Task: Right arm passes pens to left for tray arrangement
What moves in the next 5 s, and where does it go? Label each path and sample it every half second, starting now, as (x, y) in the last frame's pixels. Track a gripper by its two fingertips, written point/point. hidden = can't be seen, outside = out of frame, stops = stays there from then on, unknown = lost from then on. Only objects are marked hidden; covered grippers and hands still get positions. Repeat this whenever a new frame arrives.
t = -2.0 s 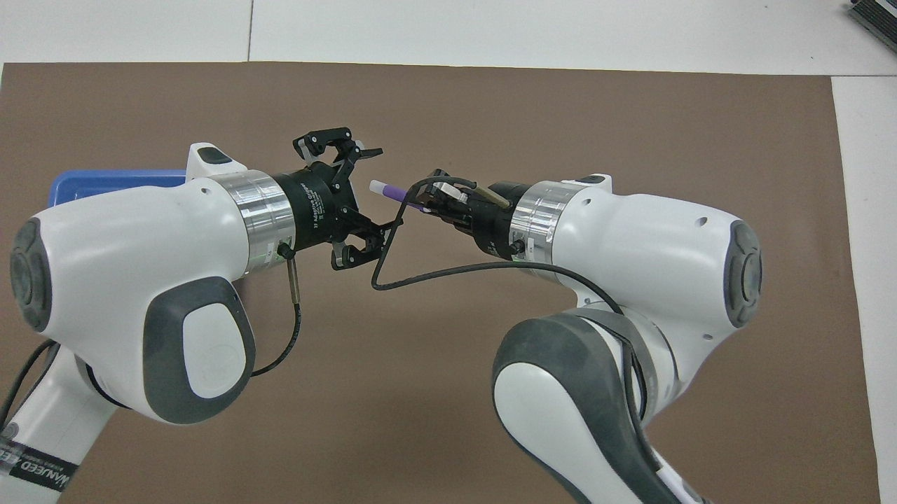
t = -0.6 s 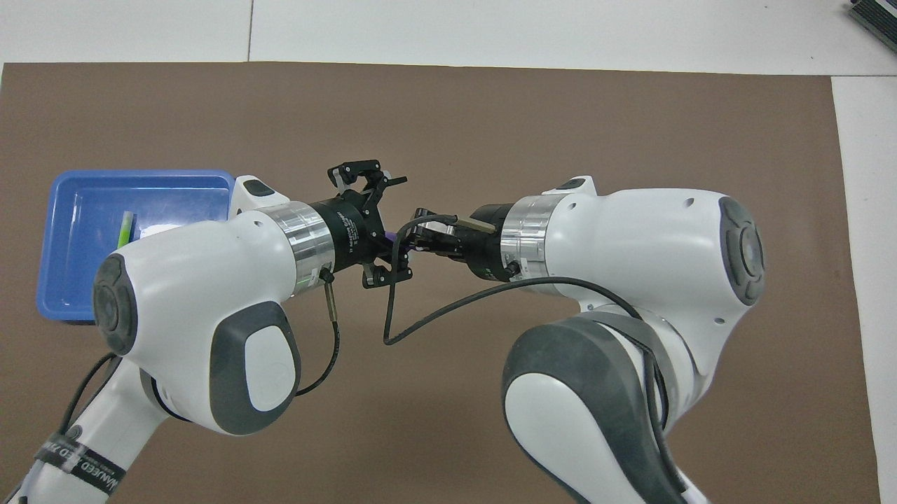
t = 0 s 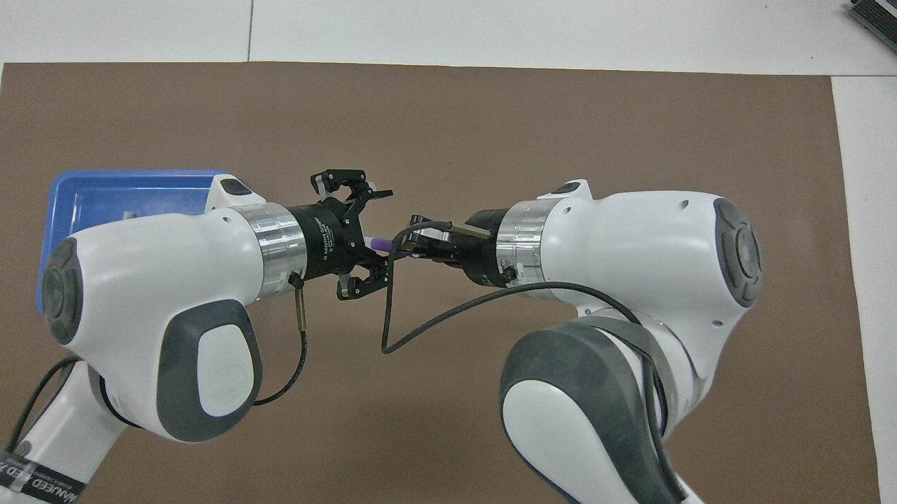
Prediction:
purple pen: (394, 248) (394, 244) (392, 239) (386, 236) (354, 233) (301, 245) (222, 262) (121, 284) (60, 283) (62, 265) (72, 259)
robot's left gripper: (387, 193)/(400, 249) (387, 206)/(396, 246) (394, 225)/(397, 241) (387, 221)/(390, 234) (376, 216)/(378, 230) (328, 226)/(327, 239) (234, 266)/(226, 275) (109, 291)/(97, 293) (59, 278)/(47, 277) (69, 263)/(58, 262) (80, 259)/(70, 258)
robot's right gripper: (413, 248)/(402, 244) (415, 245)/(404, 241) (416, 241)/(405, 237) (421, 248)/(400, 240) (472, 253)/(416, 234) (575, 255)/(515, 260) (661, 258)/(599, 273) (724, 255)/(656, 277) (715, 240)/(651, 262) (722, 247)/(658, 267) (722, 244)/(658, 263)

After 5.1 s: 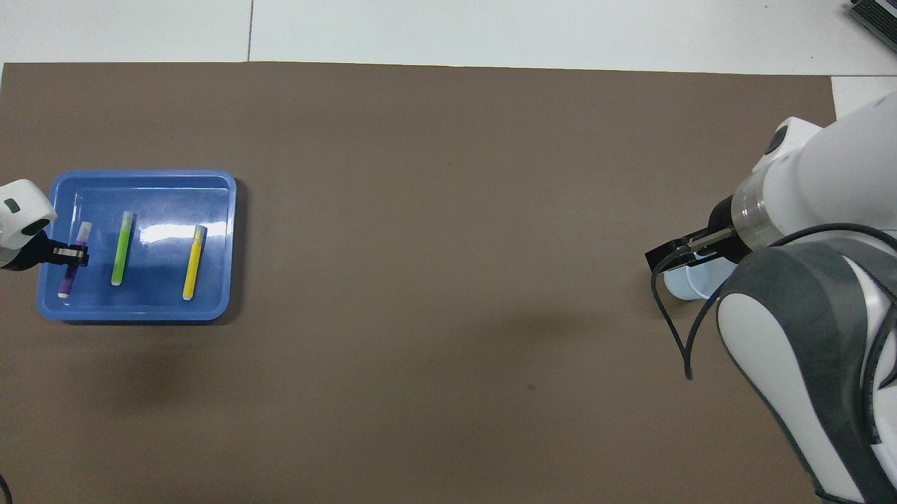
robot's left gripper: (83, 259)/(72, 258) (93, 256)/(78, 255) (106, 254)/(54, 251) (93, 241)/(38, 238) (80, 216)/(19, 214) (47, 197)/outside (74, 198)/outside (117, 209)/(33, 219) (112, 212)/(29, 224) (104, 211)/(22, 225) (103, 215)/(21, 229)
robot's right gripper: (725, 244)/(661, 263) (752, 236)/(685, 253) (786, 242)/(715, 255) (812, 241)/(740, 246) stops

